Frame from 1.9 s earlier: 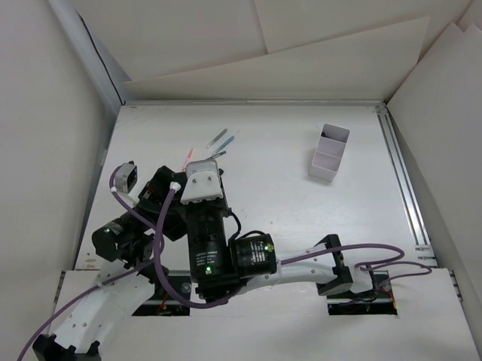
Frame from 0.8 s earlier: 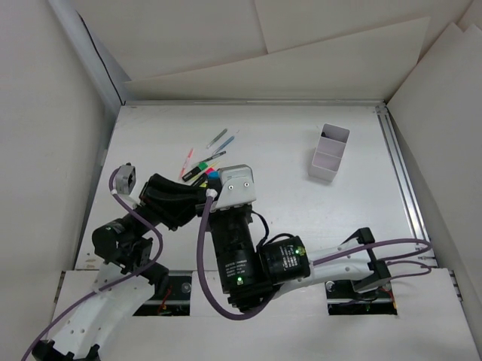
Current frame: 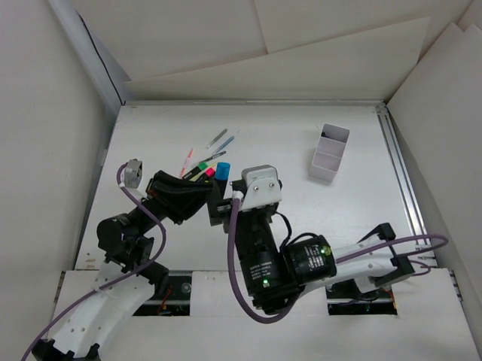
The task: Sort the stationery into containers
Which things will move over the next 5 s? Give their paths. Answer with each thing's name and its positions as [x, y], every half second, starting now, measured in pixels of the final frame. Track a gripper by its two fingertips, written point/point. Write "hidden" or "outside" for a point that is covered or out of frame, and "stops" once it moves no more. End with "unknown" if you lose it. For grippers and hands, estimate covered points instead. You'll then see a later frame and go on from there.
blue-capped black highlighter: [220, 185] [220, 181] [221, 176] [220, 181] [220, 185] [220, 190] [219, 194] [219, 199] [223, 202] [226, 206] [230, 209]
left gripper: [216, 184]/[215, 190] [218, 181]/[216, 187] [219, 178]/[218, 184] [219, 182]/[217, 188] [219, 187]/[217, 193] [218, 191]/[216, 197] [218, 195]/[216, 201] [218, 199]/[216, 205] [221, 203]/[218, 209] [224, 206]/[221, 212] [227, 209]/[224, 215]
right gripper: [214, 220]/[233, 209] [310, 141]/[320, 147] [407, 63]/[407, 85] [373, 80]/[377, 100] [337, 98]/[346, 115] [302, 117]/[315, 130] [267, 135]/[284, 145] [234, 152]/[254, 160] [234, 165]/[252, 174] [235, 178]/[249, 188] [235, 190]/[247, 202]

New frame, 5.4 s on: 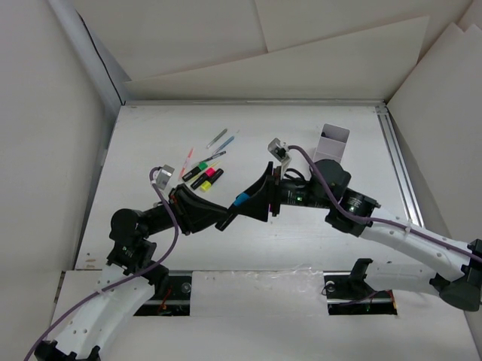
blue-capped black highlighter: [233, 212] [235, 205] [248, 169] hidden hidden hidden hidden hidden hidden hidden hidden
left gripper: [230, 211]/[227, 217] [228, 208]/[227, 215] [221, 191]/[226, 202] [219, 183]/[227, 189] [212, 177]/[221, 178] [205, 175]/[214, 177] [201, 174]/[212, 178] [199, 174]/[210, 179] [199, 172]/[212, 176] [199, 171]/[214, 174] [200, 165]/[216, 168]
right gripper: [236, 201]/[246, 214] [236, 195]/[239, 202] [249, 160]/[254, 167] [311, 134]/[315, 140] [322, 135]/[329, 138] [322, 134]/[329, 137] [320, 135]/[331, 138] [318, 137]/[331, 142] [310, 143]/[321, 148] [302, 148]/[312, 155] [297, 152]/[306, 159]

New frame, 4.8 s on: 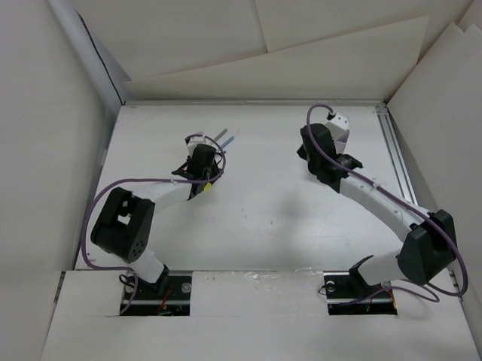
yellow-capped black highlighter: [212, 180] [212, 180] [212, 180] [212, 180] [212, 180] hidden hidden [238, 172] [261, 180] [265, 183] [271, 184]
left gripper: [199, 170]/[215, 173] [202, 156]/[218, 159] [199, 177]/[216, 179] [201, 182]/[217, 184] [203, 185]/[219, 186] [208, 187]/[221, 188] [215, 185]/[224, 187] [231, 179]/[235, 184] [257, 186]/[259, 191] [261, 189]/[262, 194] [264, 191]/[265, 196]
right gripper: [297, 152]/[307, 159] [296, 153]/[306, 159] [294, 153]/[304, 160] [293, 153]/[303, 161] [292, 153]/[302, 161] [292, 153]/[302, 161] [289, 153]/[300, 161] [276, 153]/[289, 162] [264, 158]/[282, 166] [267, 170]/[279, 175] [272, 170]/[278, 175]

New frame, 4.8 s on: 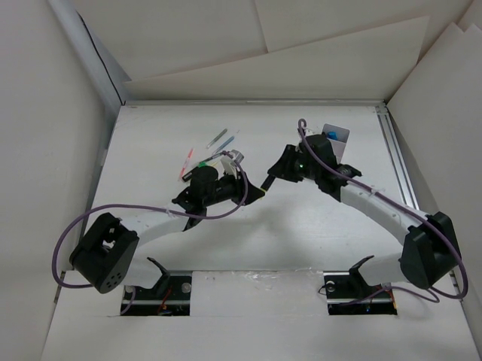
yellow-capped black highlighter: [267, 184] [276, 183] [320, 154] [324, 158] [326, 161] [323, 160] hidden hidden hidden hidden hidden
left gripper: [263, 190]/[264, 195] [265, 193]/[267, 197] [261, 190]/[264, 195] [257, 188]/[260, 192] [247, 182]/[250, 187] [238, 180]/[240, 187] [228, 179]/[228, 189] [205, 177]/[213, 185] [196, 178]/[208, 185] [198, 178]/[210, 184] [200, 177]/[212, 182]
right gripper: [268, 171]/[275, 177] [278, 167]/[284, 173] [320, 149]/[325, 154] [322, 153]/[328, 157] [323, 156]/[330, 159] [318, 150]/[326, 157] [297, 152]/[306, 159] [289, 163]/[297, 173] [284, 168]/[292, 179] stops

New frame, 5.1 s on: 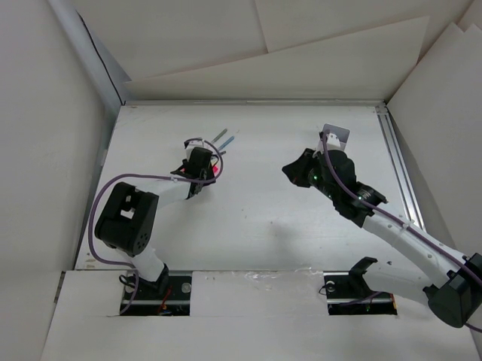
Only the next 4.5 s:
pink-capped black highlighter: [207, 177] [215, 175] [217, 174] [218, 174] [244, 179] [264, 183] [267, 186] [272, 187] [303, 168] hidden
left gripper: [200, 177]/[212, 182] [212, 178]/[224, 185] [213, 179]/[224, 184] [213, 181]/[221, 187] [240, 184]/[244, 190] [258, 187]/[260, 193] [263, 190]/[265, 197] [269, 192]/[269, 199] [267, 184]/[270, 189] [260, 178]/[264, 183]
right gripper: [282, 168]/[291, 180] [282, 168]/[291, 180] [280, 169]/[289, 181] [278, 169]/[287, 181] [271, 173]/[284, 183] [273, 169]/[285, 179] [271, 172]/[281, 179] [272, 172]/[278, 178] [307, 159]/[312, 164] [321, 159]/[326, 164]

